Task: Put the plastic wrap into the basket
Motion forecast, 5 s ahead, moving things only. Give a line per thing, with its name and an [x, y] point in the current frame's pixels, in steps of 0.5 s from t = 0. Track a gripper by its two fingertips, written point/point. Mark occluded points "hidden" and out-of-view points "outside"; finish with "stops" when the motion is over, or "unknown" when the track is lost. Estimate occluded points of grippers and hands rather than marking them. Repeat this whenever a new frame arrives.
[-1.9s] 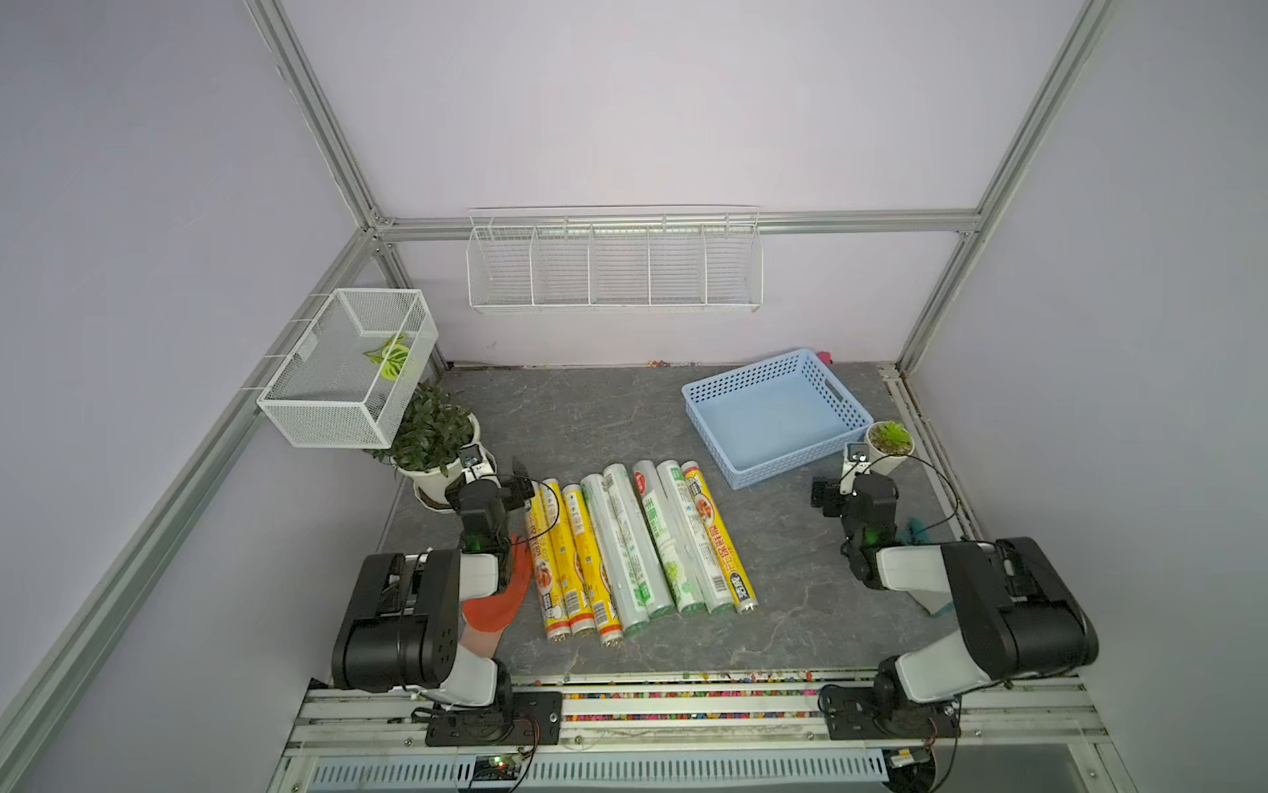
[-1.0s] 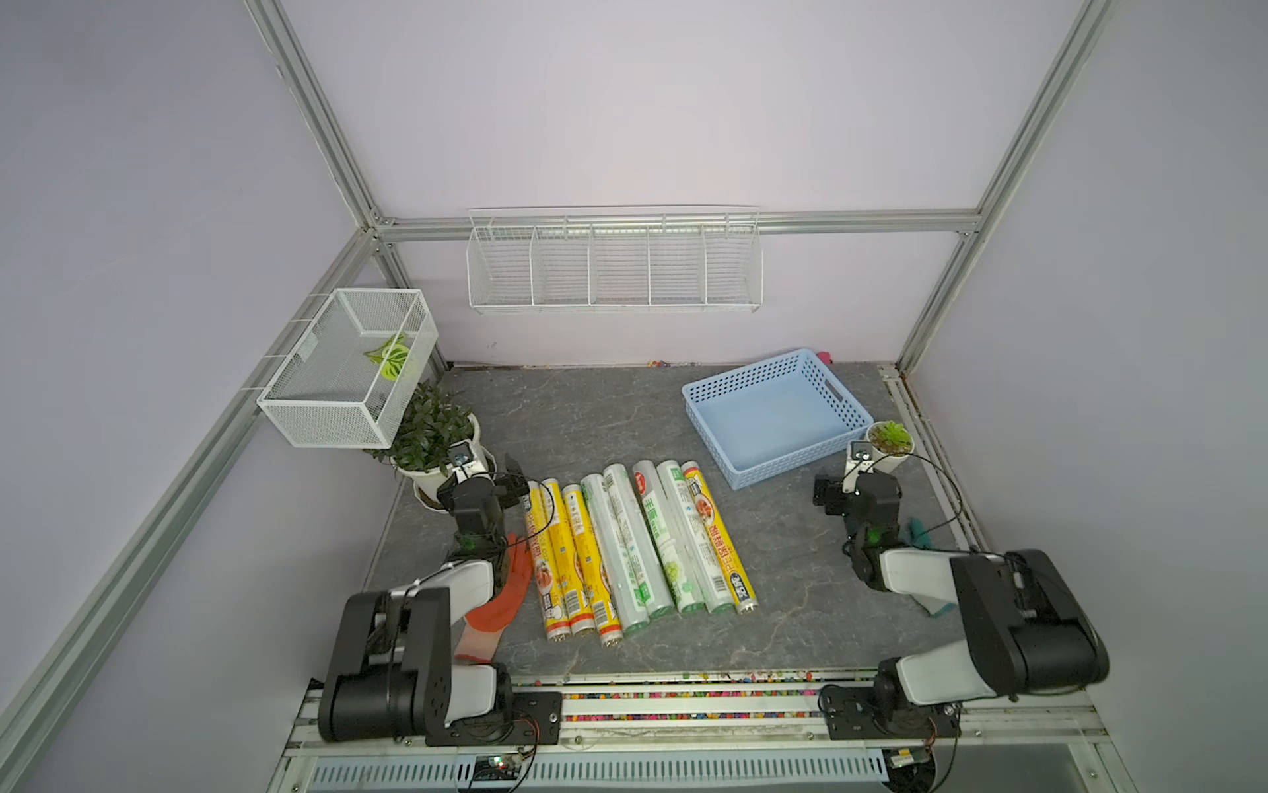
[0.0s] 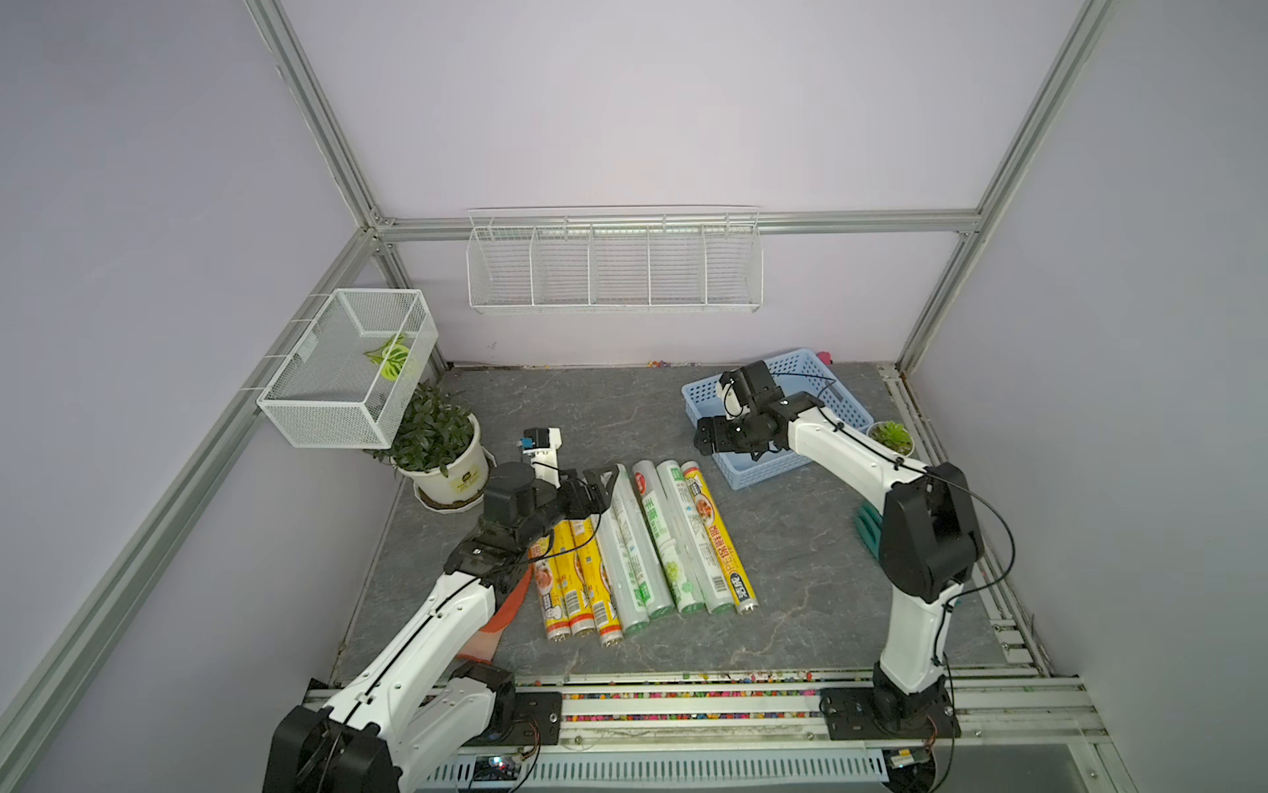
blue plastic basket: [777, 418] [783, 437] [790, 452] [799, 454] [795, 476] [783, 500] [775, 502] [775, 502] [775, 502] [781, 500] [785, 498]
robot's left gripper: [575, 473]/[614, 469] [591, 458]/[631, 455] [681, 429]/[720, 432] [725, 460]/[756, 462] [747, 535]/[778, 543] [728, 546]/[767, 557] [660, 507]/[702, 509] [683, 514]/[701, 513] [689, 531]/[705, 528] [693, 527]/[712, 523] [690, 525]/[714, 521]
robot's right gripper: [696, 442]/[735, 440] [725, 496]/[764, 489] [817, 491]/[867, 501] [825, 474]/[864, 496] [827, 480]/[868, 498] [818, 501]/[858, 519] [806, 513]/[848, 528] [816, 492]/[860, 505] [751, 507]/[793, 507] stops

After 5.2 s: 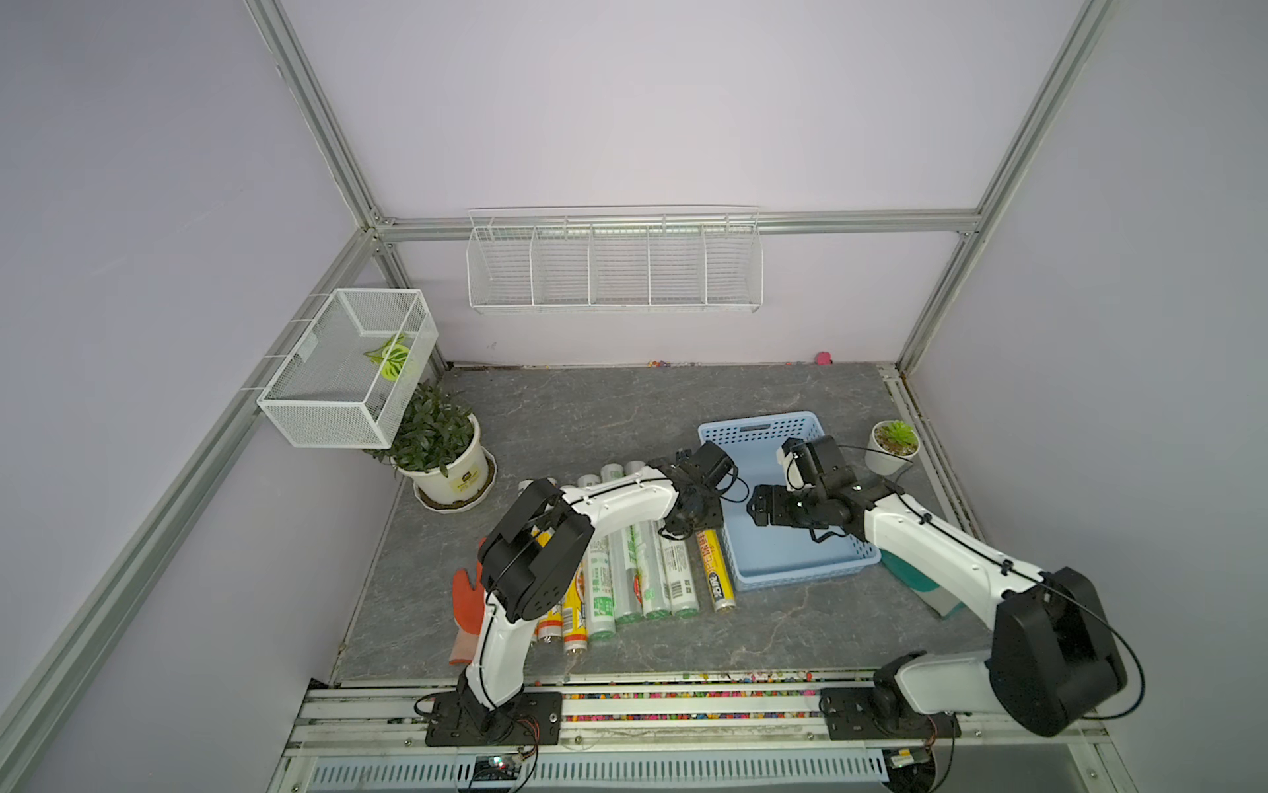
yellow plastic wrap roll: [707, 531] [701, 521] [694, 511] [685, 492] [755, 446] [779, 490] [792, 495] [798, 502] stops
robot's left gripper: [691, 525]/[714, 521] [687, 529]/[709, 525] [680, 520]/[700, 516] [676, 484]/[697, 479] [750, 440]/[769, 437] [778, 483]/[794, 478] [790, 492]/[806, 485] [792, 500]/[809, 492] [796, 508]/[814, 497] [782, 483]/[807, 475] [650, 488]/[680, 482]
robot's right gripper: [748, 508]/[789, 511] [775, 488]/[818, 497] [837, 477]/[883, 499] [813, 482]/[852, 501] [803, 491]/[842, 510] [828, 497]/[870, 521] [809, 497]/[843, 523] [808, 492]/[839, 520] [807, 489]/[835, 519] [835, 479]/[871, 507] [727, 497]/[770, 493]

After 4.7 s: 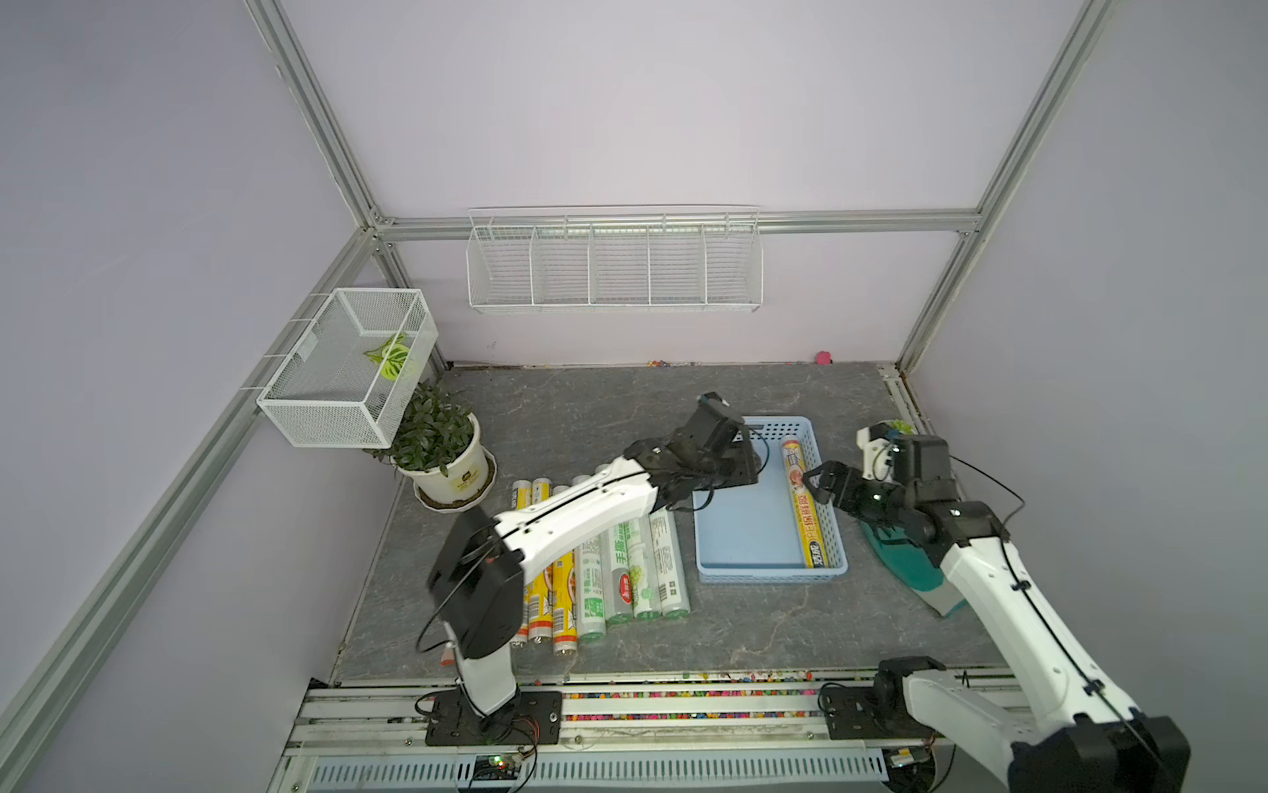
white plastic wrap roll: [664, 539] [664, 539] [664, 539] [664, 539] [668, 539] [670, 539] [668, 529] [702, 485] [745, 481] [758, 490] [767, 500]
robot's left gripper: [732, 468]/[758, 463] [626, 505]/[674, 496] [648, 503]/[677, 497] [648, 519]/[677, 513] [654, 524]/[685, 519] [656, 529]/[687, 524] [653, 526]/[677, 522] [690, 470]/[715, 463] [746, 469]/[767, 463] [752, 489]/[773, 483] [760, 505]/[783, 498]
robot's right gripper: [803, 478]/[840, 494] [709, 513]/[753, 504] [720, 513]/[767, 512] [717, 510]/[763, 512] [721, 514]/[767, 516] [723, 513]/[770, 515] [730, 507]/[777, 510] [819, 474]/[861, 499] [796, 481]/[828, 502] [787, 484]/[815, 504] [788, 485]/[817, 506]

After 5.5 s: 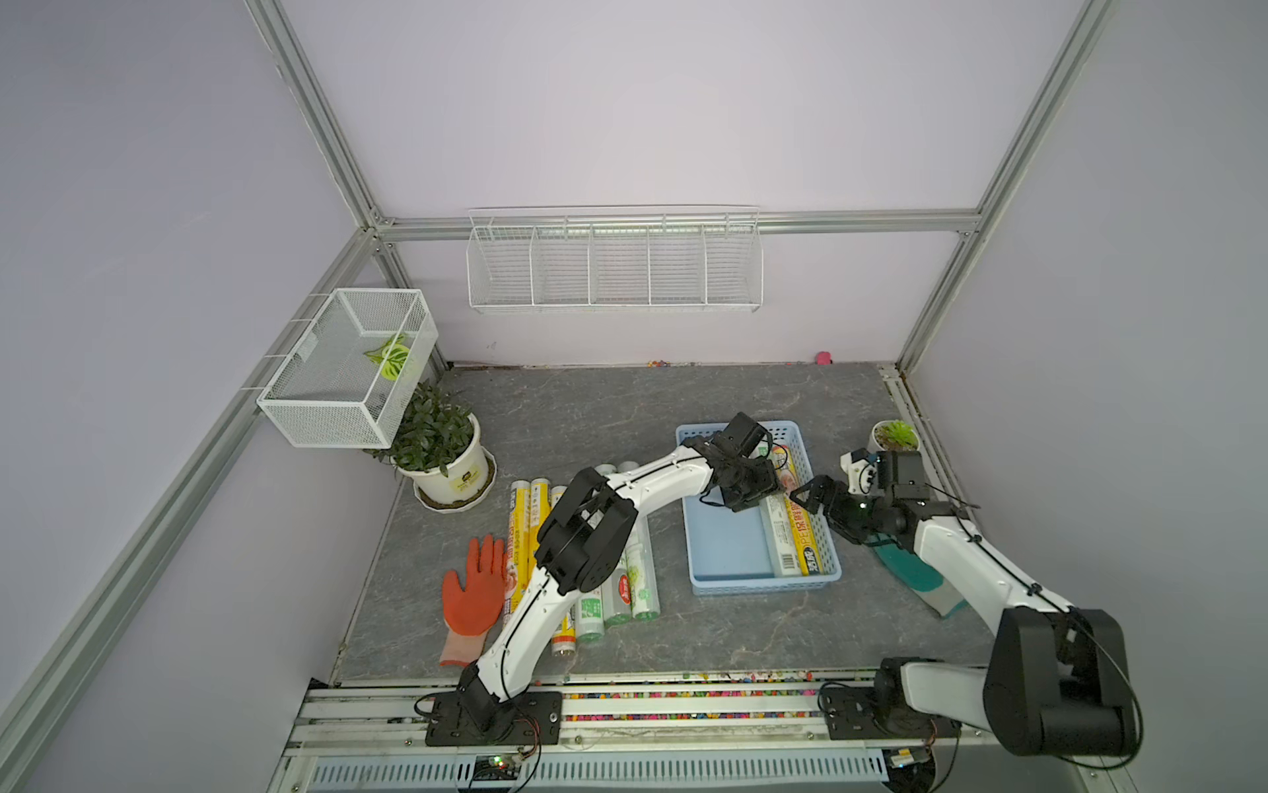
green and white plastic wrap roll: [638, 539] [638, 539] [638, 539] [638, 539] [638, 539] [638, 539] [641, 539] [643, 539] [645, 539] [647, 533] [656, 509]
robot's left gripper: [761, 504]/[786, 492] [756, 488]/[787, 475] [676, 479]/[724, 467] [606, 496]/[653, 485] [625, 515]/[659, 508] [625, 526]/[657, 520] [625, 530]/[656, 525] [628, 537]/[659, 531] [630, 538]/[656, 534] [631, 536]/[655, 532] [631, 512]/[656, 506]
robot's right gripper: [791, 496]/[821, 518] [810, 493]/[847, 516] [758, 495]/[800, 500] [709, 520]/[754, 511] [700, 512]/[746, 505] [703, 512]/[750, 507] [703, 512]/[750, 507] [702, 513]/[750, 508] [704, 514]/[752, 509] [712, 513]/[760, 510] [718, 505]/[767, 503]

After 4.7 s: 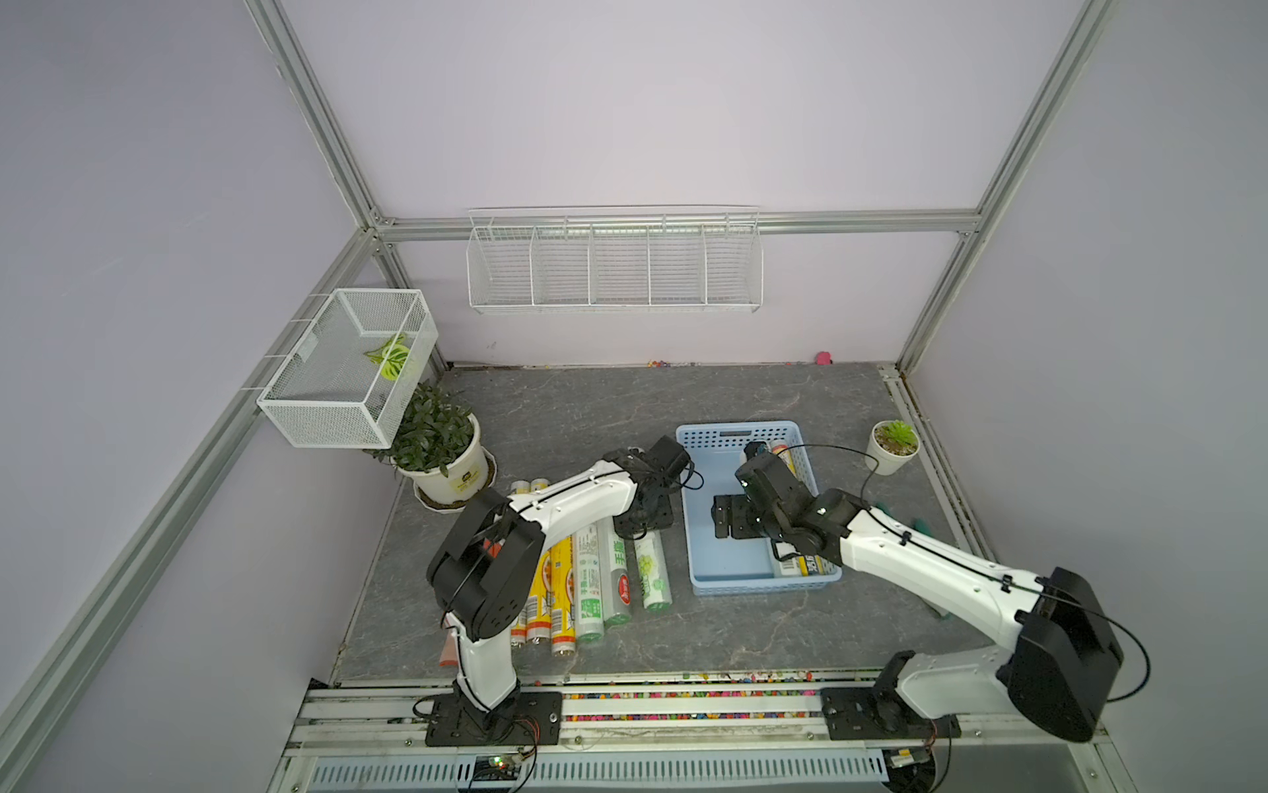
green and white plastic wrap roll: [648, 529] [662, 495] [704, 479] [732, 486] [739, 496] [743, 506] stops
robot's left gripper: [633, 526]/[657, 521] [641, 494]/[666, 487] [708, 463]/[730, 456] [728, 489]/[749, 481] [736, 493]/[757, 485] [737, 504]/[759, 496] [739, 510]/[760, 502] [736, 512]/[760, 503] [732, 510]/[763, 498] [699, 476]/[735, 466] [609, 511]/[642, 499]
robot's right gripper: [713, 512]/[761, 509] [732, 496]/[781, 497] [786, 484]/[828, 503] [786, 488]/[823, 505] [781, 494]/[818, 509] [801, 503]/[845, 520] [786, 511]/[827, 528] [778, 506]/[816, 524] [783, 508]/[823, 526] [775, 493]/[815, 504] [692, 513]/[735, 504]

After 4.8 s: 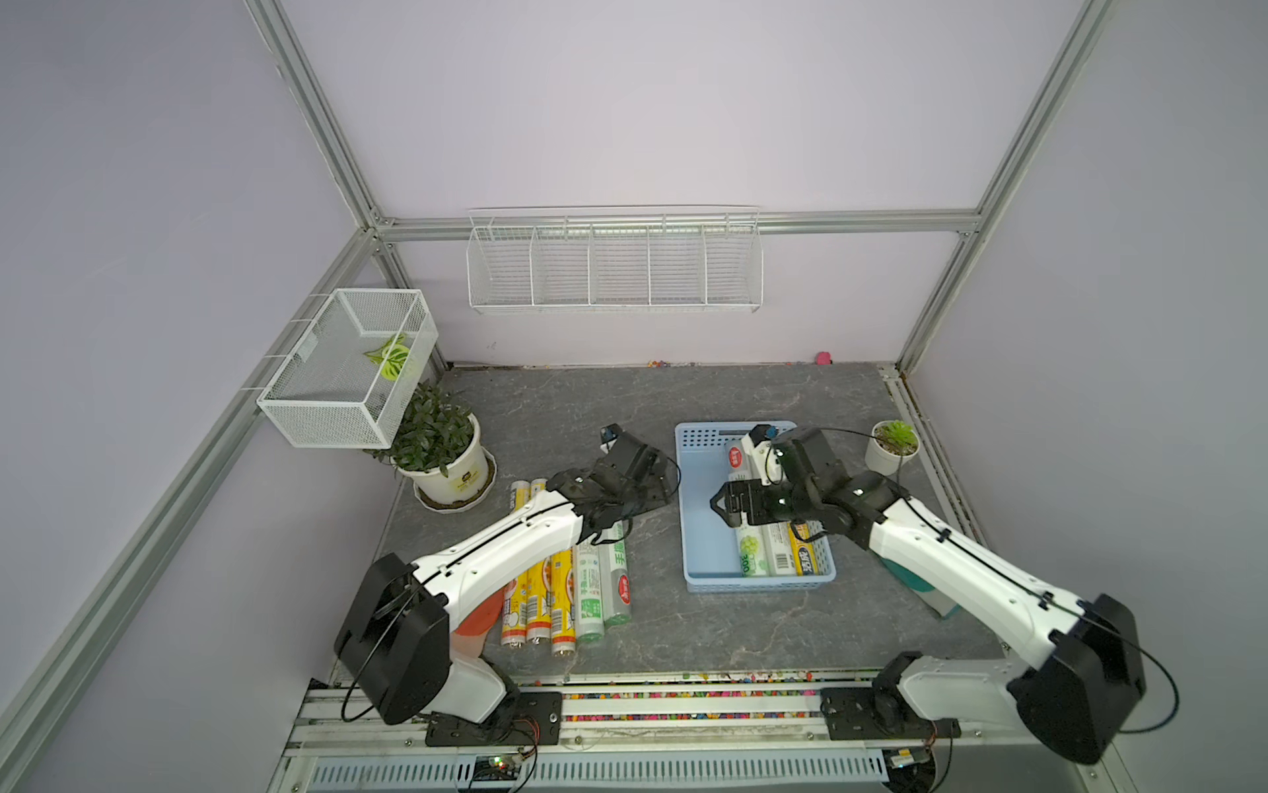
green and white wrap roll with red logo: [612, 543] [612, 543] [612, 543] [614, 543] [614, 543] [617, 544] [617, 536] [626, 512] [681, 482] [721, 485] [723, 499]
robot's left gripper: [630, 497]/[666, 484] [593, 524]/[624, 512] [594, 532]/[622, 522] [599, 540]/[626, 531] [601, 542]/[630, 535] [603, 542]/[627, 536] [606, 532]/[630, 525] [613, 511]/[636, 503] [679, 474]/[702, 469] [712, 487]/[735, 481] [711, 497]/[734, 490]
robot's right gripper: [712, 504]/[754, 499] [675, 519]/[719, 508] [663, 521]/[707, 510] [662, 520]/[706, 510] [665, 517]/[709, 507] [670, 518]/[715, 507] [685, 509]/[732, 501] [697, 499]/[745, 494] [747, 483]/[793, 494] [791, 481]/[835, 500] [778, 492]/[820, 509]

